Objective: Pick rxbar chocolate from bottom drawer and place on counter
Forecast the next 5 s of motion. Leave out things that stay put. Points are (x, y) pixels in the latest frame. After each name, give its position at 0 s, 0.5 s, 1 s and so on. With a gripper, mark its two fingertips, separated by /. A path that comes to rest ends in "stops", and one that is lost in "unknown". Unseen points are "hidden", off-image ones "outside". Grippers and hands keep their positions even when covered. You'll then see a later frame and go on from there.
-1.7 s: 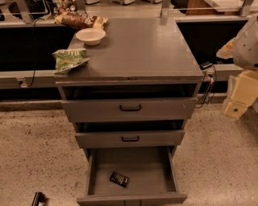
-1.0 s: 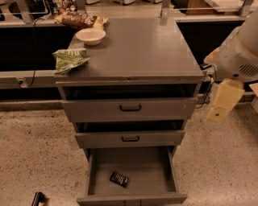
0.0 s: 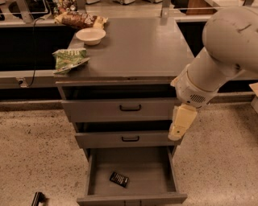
robot gripper: (172, 139)/(171, 84) (151, 153)/(155, 101) (141, 160)/(148, 110) (138, 168)/(143, 121) (133, 186)/(136, 142) (130, 183)/(135, 140) (120, 183)/(128, 144) (110, 181)/(120, 144) (108, 182)/(118, 146) (107, 183)/(117, 148) (110, 182)/(119, 149)

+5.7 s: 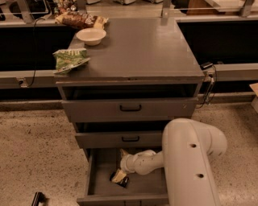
black rxbar chocolate bar: (119, 179) (119, 179) (119, 179) (119, 179) (119, 179) (119, 179) (119, 176) (120, 172) (121, 171) (123, 170) (125, 169)
robot gripper: (113, 181)/(121, 150) (114, 187)/(122, 156) (114, 191)/(121, 161) (114, 188)/(120, 166) (115, 185)/(119, 171) (115, 184)/(118, 173) (115, 181)/(119, 170) (118, 178)/(120, 166) (118, 178)/(120, 165) (120, 177)/(122, 164) (122, 177)/(123, 163)

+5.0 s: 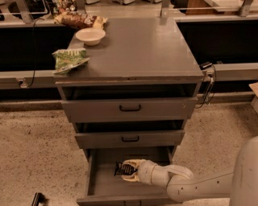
black rxbar chocolate bar: (125, 169) (125, 161) (124, 152) (124, 146) (124, 144) (130, 125) (135, 102) (140, 77) (146, 51) (148, 41) (148, 39)
robot gripper: (122, 177)/(123, 163) (121, 169)/(122, 154) (120, 161)/(121, 145) (119, 155)/(120, 138) (119, 153)/(119, 136) (124, 133)/(125, 118) (130, 110)/(130, 94) (136, 86)/(136, 68) (142, 62)/(142, 41) (145, 51)/(145, 30) (145, 49)/(145, 29)

